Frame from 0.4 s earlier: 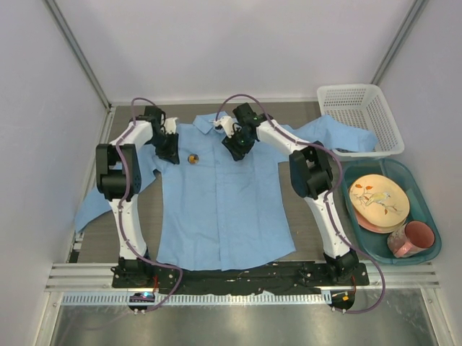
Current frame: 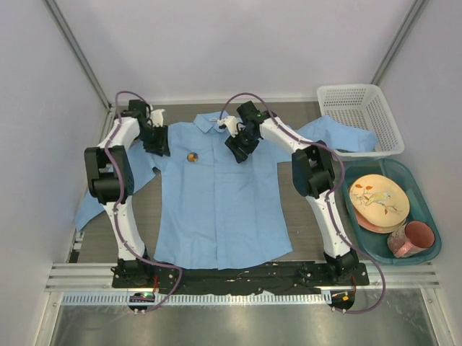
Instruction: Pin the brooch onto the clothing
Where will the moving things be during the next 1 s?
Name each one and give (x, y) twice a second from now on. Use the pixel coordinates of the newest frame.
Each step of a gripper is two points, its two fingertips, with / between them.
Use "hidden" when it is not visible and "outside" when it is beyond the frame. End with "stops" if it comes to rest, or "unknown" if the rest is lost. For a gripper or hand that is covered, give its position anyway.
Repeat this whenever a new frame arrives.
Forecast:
robot's left gripper: (163, 155)/(169, 154) (137, 155)/(143, 154) (122, 165)/(129, 163)
robot's right gripper: (239, 161)/(246, 153) (256, 154)/(264, 148) (259, 155)/(267, 148)

